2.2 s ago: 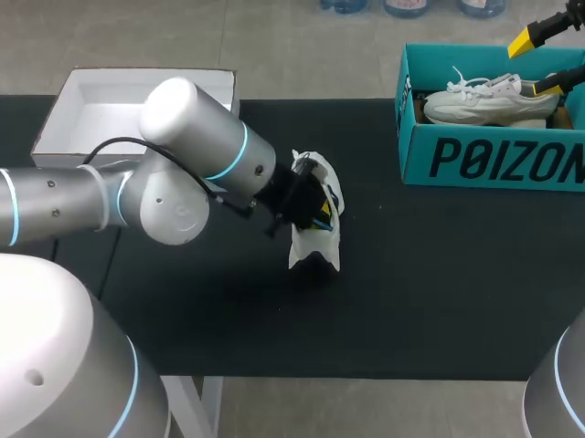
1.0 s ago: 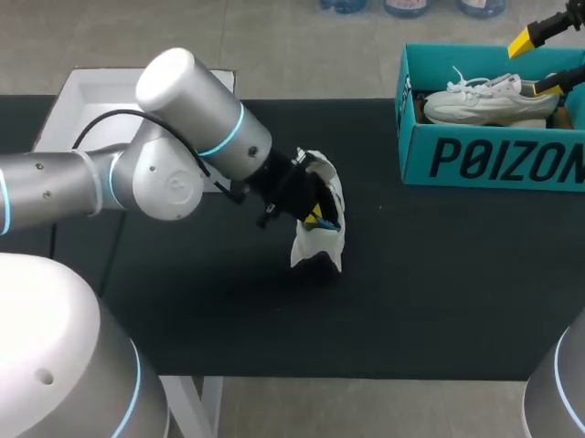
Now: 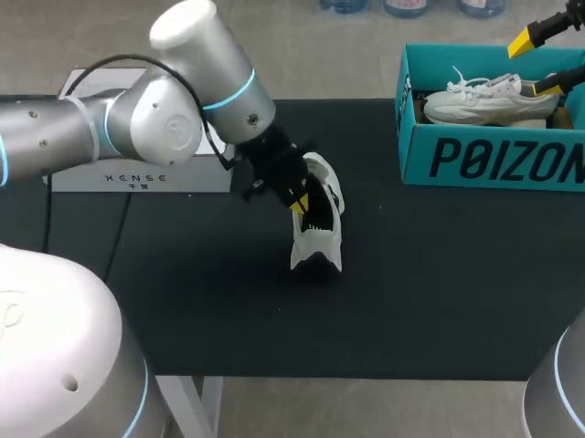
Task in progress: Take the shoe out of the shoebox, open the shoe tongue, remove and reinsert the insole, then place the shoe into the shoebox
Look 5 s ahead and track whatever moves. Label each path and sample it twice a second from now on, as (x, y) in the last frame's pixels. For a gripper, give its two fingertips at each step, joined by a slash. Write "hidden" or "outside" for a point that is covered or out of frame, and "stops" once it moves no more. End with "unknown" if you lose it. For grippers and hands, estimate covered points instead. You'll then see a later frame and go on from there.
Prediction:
robot's left gripper: (303, 210)/(302, 211) (312, 225)/(312, 225) (314, 224)/(314, 224) (312, 225)/(312, 225) (310, 243)/(310, 243) (316, 240)/(316, 240) (318, 228)/(318, 228) (312, 209)/(312, 209) (326, 209)/(296, 211) (328, 206)/(284, 210) (331, 204)/(294, 207)

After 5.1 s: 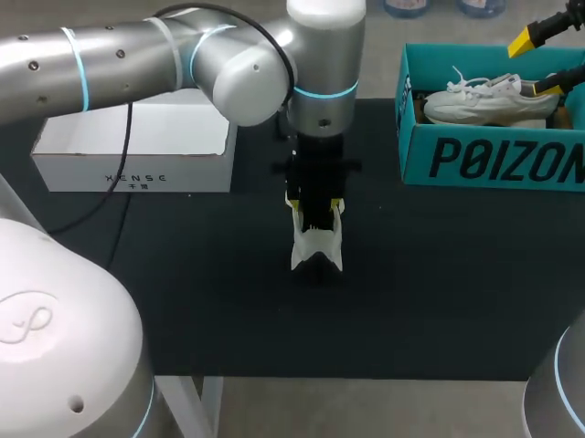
robot's left gripper: (329, 206)/(298, 208) (316, 209)/(315, 209) (316, 209)/(301, 210) (332, 208)/(290, 212) (334, 186)/(291, 192) (325, 176)/(301, 180) (321, 195)/(321, 195) (316, 183)/(316, 183) (317, 201)/(317, 201) (317, 211)/(307, 229) (316, 212)/(319, 251)

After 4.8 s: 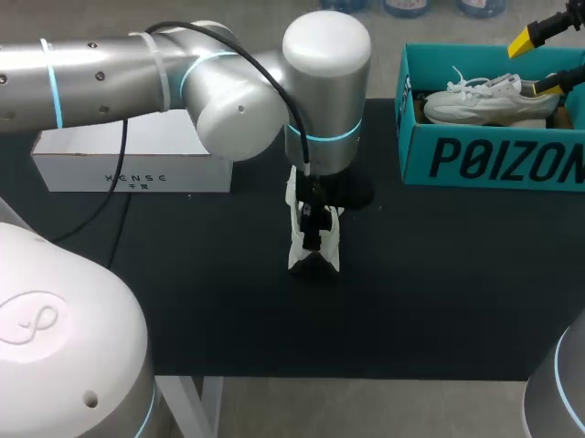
white sneaker with black logo: (314, 214) (314, 214) (314, 214) (317, 206) (321, 197) (325, 188) (318, 180) (294, 177) (284, 185) (229, 159) (177, 128)
robot's left gripper: (318, 210)/(312, 247) (322, 224)/(326, 255) (323, 232)/(319, 267) (320, 239)/(315, 274) (319, 254)/(316, 268) (308, 246)/(305, 252) (289, 233)/(286, 239) (237, 214)/(231, 218) (217, 210)/(210, 213) (153, 162)/(145, 162) (81, 131)/(74, 132)

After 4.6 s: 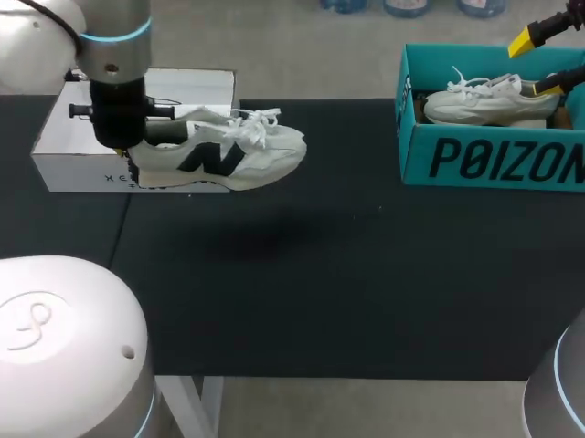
white sneaker with black logo: (216, 151) (167, 122) (149, 109) (128, 110) (119, 109) (127, 110) (132, 123) (137, 133) (140, 141) stops
robot's left gripper: (137, 155)/(129, 155) (77, 126)/(69, 126) (74, 118)/(66, 118) (39, 104)/(31, 104) (45, 104)/(37, 104) (54, 101)/(47, 101) (64, 119)/(58, 118) (72, 138)/(65, 138) (76, 145)/(69, 145) (85, 130)/(56, 133) (99, 97)/(58, 111)

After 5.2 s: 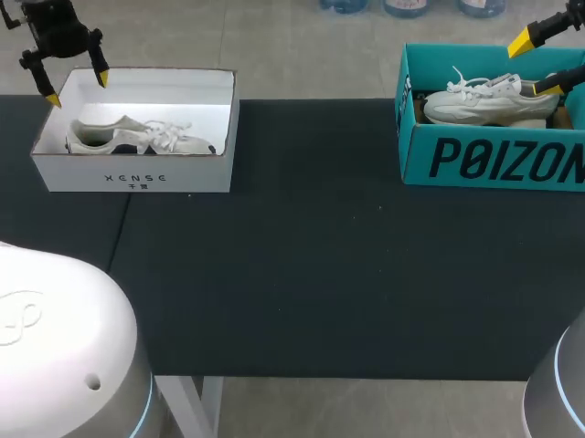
robot's right gripper: (508, 56)/(531, 89) (506, 52)/(539, 71) (495, 34)/(536, 48) (516, 45)/(560, 50) (539, 49)/(581, 48) (537, 65)/(579, 64) (536, 71)/(577, 71) (535, 82)/(576, 81) (537, 89)/(572, 88) (539, 96)/(564, 95) (537, 108)/(559, 107)

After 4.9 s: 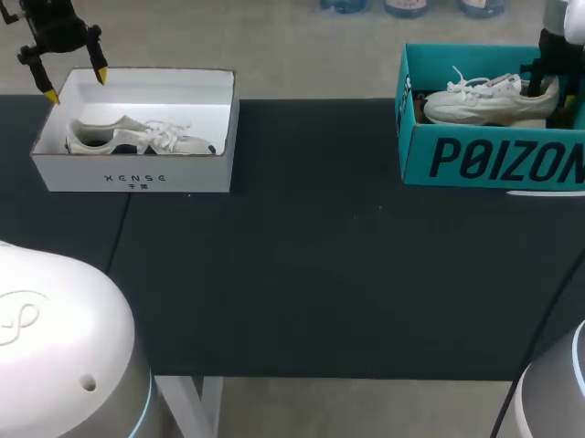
plain white sneaker: (492, 104) (491, 104) (498, 81) (506, 55) (504, 50) (479, 71) (444, 106) (398, 152) (352, 204) (319, 233) (312, 244)
robot's right gripper: (536, 105)/(561, 105) (548, 111)/(556, 111) (562, 84)/(570, 84) (572, 61)/(581, 61) (579, 64)/outside (555, 76)/(565, 76) (523, 118)/(533, 119) (483, 156)/(493, 156) (437, 196)/(447, 196) (404, 235)/(413, 235) (389, 241)/(397, 241)

